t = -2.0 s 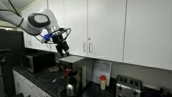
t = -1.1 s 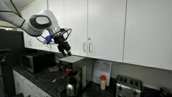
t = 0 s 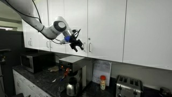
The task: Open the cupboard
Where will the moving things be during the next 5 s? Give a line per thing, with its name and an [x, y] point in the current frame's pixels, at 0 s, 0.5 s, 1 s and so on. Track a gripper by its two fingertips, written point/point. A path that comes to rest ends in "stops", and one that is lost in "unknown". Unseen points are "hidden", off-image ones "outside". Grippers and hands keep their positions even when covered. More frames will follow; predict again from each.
gripper: [83, 50]/[77, 51] [87, 45]/[82, 47] [90, 43]/[85, 45] [91, 44]/[87, 45] [90, 44]/[86, 45] [91, 43]/[87, 46] [92, 44]/[88, 46] stops

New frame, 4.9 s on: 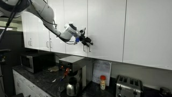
white cupboard door with metal handle: [107, 30] [107, 30] [106, 30] [106, 30] [105, 30] [105, 30] [104, 30] [104, 31] stops
gripper: [92, 45]/[89, 47] [93, 44]/[89, 46] [94, 44]/[90, 46] [93, 44]/[90, 46] [92, 44]/[89, 47] [90, 43]/[87, 46] [89, 43]/[86, 46] [88, 42]/[86, 46] [88, 43]/[85, 46] [87, 43]/[85, 47] [88, 43]/[86, 48]

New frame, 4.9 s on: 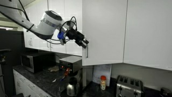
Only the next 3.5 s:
white cupboard door with metal handle: [103, 32] [105, 33] [109, 34] [115, 36] [122, 37] [128, 39] stops
gripper: [88, 43]/[86, 48] [91, 44]/[89, 50] [86, 49]/[81, 54] [81, 49]/[73, 53] [77, 48]/[69, 49] [73, 48]/[65, 47] stops

